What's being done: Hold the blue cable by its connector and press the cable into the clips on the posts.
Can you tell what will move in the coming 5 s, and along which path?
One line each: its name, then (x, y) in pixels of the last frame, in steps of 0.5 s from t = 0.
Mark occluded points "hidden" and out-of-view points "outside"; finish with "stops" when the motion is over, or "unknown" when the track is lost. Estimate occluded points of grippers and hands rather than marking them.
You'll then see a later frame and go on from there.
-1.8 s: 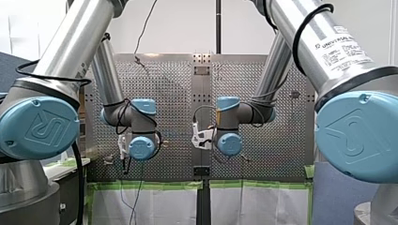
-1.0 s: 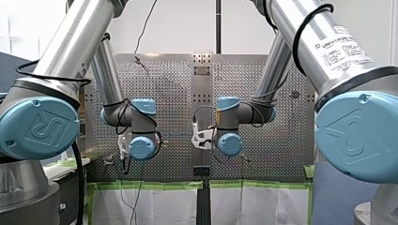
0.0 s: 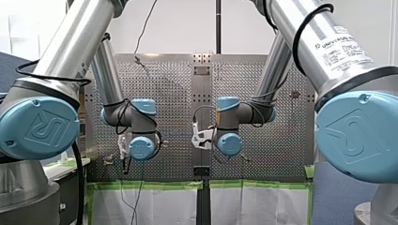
blue cable: (148, 167) (146, 170) (144, 174) (143, 176) (142, 175) (140, 173) (135, 163) (134, 152) (132, 140) (132, 131) (133, 127)
robot's left gripper: (157, 137) (157, 137) (151, 150) (151, 150) (151, 150) (144, 149) (142, 140) (140, 124) (137, 108) (137, 88) (136, 81)
robot's right gripper: (212, 133) (212, 133) (210, 148) (211, 154) (210, 154) (208, 147) (208, 128) (205, 105) (205, 82) (202, 79) (201, 81)

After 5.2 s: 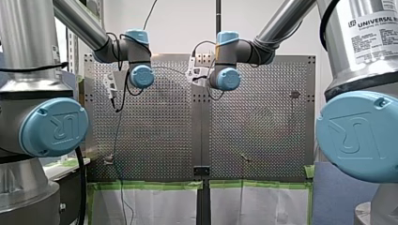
blue cable: (134, 126) (129, 124) (126, 121) (126, 117) (126, 115) (126, 116) (126, 117) stops
robot's left gripper: (134, 79) (128, 75) (124, 64) (125, 55) (122, 53) (122, 58) (123, 62) (123, 60) (121, 60) (121, 63) (123, 66)
robot's right gripper: (201, 79) (199, 71) (194, 71) (190, 63) (187, 61) (189, 61) (189, 62) (192, 63) (197, 65) (204, 61) (203, 68)

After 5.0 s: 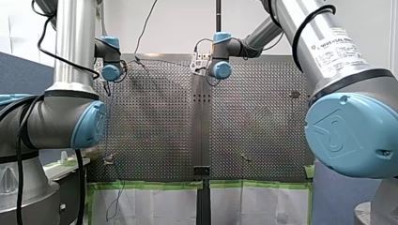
robot's left gripper: (123, 66) (124, 66) (124, 69) (127, 68) (128, 74) (129, 65) (129, 64) (129, 55) (131, 58) stops

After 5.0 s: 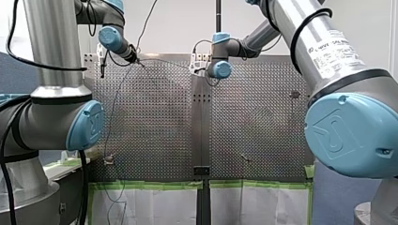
robot's left gripper: (133, 57) (142, 52) (152, 45) (163, 60) (162, 65) (152, 61) (150, 62) (152, 66) (149, 63) stops

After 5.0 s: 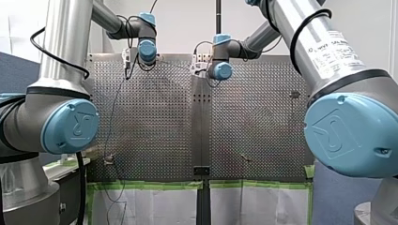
blue cable: (132, 117) (133, 118) (135, 118) (137, 119) (140, 120) (145, 122) (149, 124) (153, 126) (158, 126) (165, 126) (171, 128)
robot's left gripper: (150, 61) (154, 67) (160, 83) (170, 103) (179, 112) (188, 125) (195, 137) (200, 146) (203, 153) (209, 162) (217, 172)
robot's right gripper: (201, 72) (201, 78) (206, 89) (211, 101) (222, 115) (230, 135) (243, 154) (253, 160) (255, 159) (266, 154) (276, 153)

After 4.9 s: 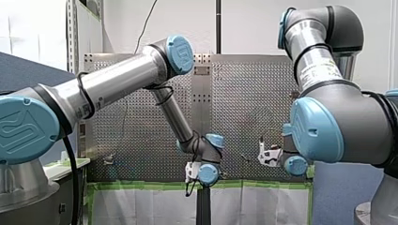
robot's left gripper: (216, 170) (224, 164) (224, 159) (227, 166) (223, 175) (221, 180) (230, 180) (237, 174) (237, 172) (234, 172) (229, 175)
robot's right gripper: (275, 152) (276, 163) (280, 177) (281, 178) (280, 177) (279, 177) (278, 176) (272, 176) (267, 175) stops

